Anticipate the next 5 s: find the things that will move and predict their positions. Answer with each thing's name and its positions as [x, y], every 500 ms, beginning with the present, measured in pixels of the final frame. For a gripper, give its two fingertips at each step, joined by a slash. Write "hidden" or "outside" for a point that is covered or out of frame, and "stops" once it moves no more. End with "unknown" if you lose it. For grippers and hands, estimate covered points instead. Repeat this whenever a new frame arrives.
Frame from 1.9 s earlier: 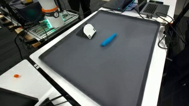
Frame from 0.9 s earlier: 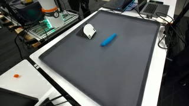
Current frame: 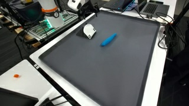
white dough scraper: [89, 31] [89, 31] [89, 31] [89, 31] [89, 31] [90, 31] [90, 31] [91, 30] [94, 24] [102, 15] [108, 12]
gripper: [85, 19]/[96, 16] [82, 21]/[93, 20] [82, 25]/[92, 24] [83, 27]/[93, 26] [85, 29]/[96, 27] [87, 30]/[95, 29] [91, 31]/[93, 31] [92, 30]/[92, 30] [94, 23]/[95, 23] [101, 14]/[102, 14] [108, 13]/[108, 13]

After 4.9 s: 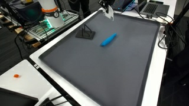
white dough scraper: [108, 12] [110, 15] [111, 15] [113, 20] [116, 27] [118, 31] [118, 32] [117, 32] [117, 32] [118, 30] [119, 28]
gripper: [107, 13]/[108, 13] [109, 16]/[110, 15] [110, 16]/[110, 16] [112, 21]/[112, 21] [115, 28]/[115, 27] [117, 32]/[117, 31] [117, 33]/[117, 33] [116, 33]/[116, 33] [115, 32]/[116, 32] [117, 29]/[117, 29] [119, 27]/[119, 26]

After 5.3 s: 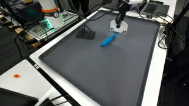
white dough scraper: [119, 27] [116, 30] [114, 32] [114, 32] [113, 33] [114, 31] [115, 29] [114, 31] [112, 34] [111, 35] [111, 35]
gripper: [118, 28]/[118, 28] [114, 31]/[115, 31] [113, 33]/[113, 33] [112, 34]/[112, 34] [113, 33]/[113, 33] [113, 32]/[113, 32] [115, 30]/[115, 30] [114, 32]/[114, 31] [111, 35]/[111, 34] [110, 36]/[110, 35] [109, 36]/[110, 36]

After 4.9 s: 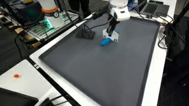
gripper: [110, 36]/[110, 36] [110, 35]/[110, 35] [110, 35]/[110, 35] [112, 33]/[112, 33] [111, 34]/[111, 34] [108, 37]/[109, 37] [107, 38]/[108, 38] [107, 39]/[107, 38] [106, 39]/[107, 38] [107, 38]/[107, 38] [107, 37]/[108, 36]

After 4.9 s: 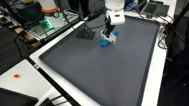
white dough scraper: [108, 37] [108, 30] [104, 26] [98, 24] [93, 27] [92, 29] [91, 30] [91, 31] stops
gripper: [107, 37]/[108, 37] [107, 31]/[107, 31] [104, 24]/[104, 23] [96, 23]/[97, 23] [93, 26]/[93, 26] [91, 28]/[92, 28] [92, 29]/[92, 29] [92, 30]/[92, 30] stops

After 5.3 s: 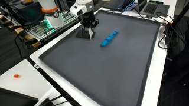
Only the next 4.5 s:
gripper: [92, 31]/[92, 31] [92, 31]/[93, 31] [92, 31]/[93, 31] [92, 31]/[93, 31] [90, 31]/[94, 31] [88, 29]/[98, 28] [86, 27]/[98, 26] [86, 23]/[99, 20] [89, 18]/[101, 13] [94, 14]/[104, 8]

